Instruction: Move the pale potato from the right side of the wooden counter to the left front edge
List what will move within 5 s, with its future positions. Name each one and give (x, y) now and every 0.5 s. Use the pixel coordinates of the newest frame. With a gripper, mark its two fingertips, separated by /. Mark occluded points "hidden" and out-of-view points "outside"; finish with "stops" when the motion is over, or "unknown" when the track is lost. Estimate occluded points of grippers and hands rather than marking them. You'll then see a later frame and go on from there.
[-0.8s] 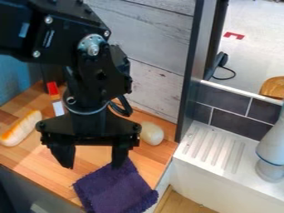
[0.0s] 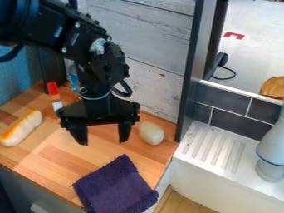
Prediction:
pale potato: (151, 133) (151, 133) (152, 133) (148, 133) (143, 133) (141, 133) (130, 131) (95, 135) (37, 158) (14, 156) (21, 156)
black robot gripper: (84, 145)/(123, 142) (113, 143)/(146, 137) (142, 141)/(170, 133) (137, 141)/(163, 133) (132, 142)/(158, 134) (132, 144)/(157, 136) (121, 143)/(146, 135) (83, 150)/(113, 138) (23, 174)/(57, 162) (1, 171)/(34, 160) (8, 171)/(40, 159)

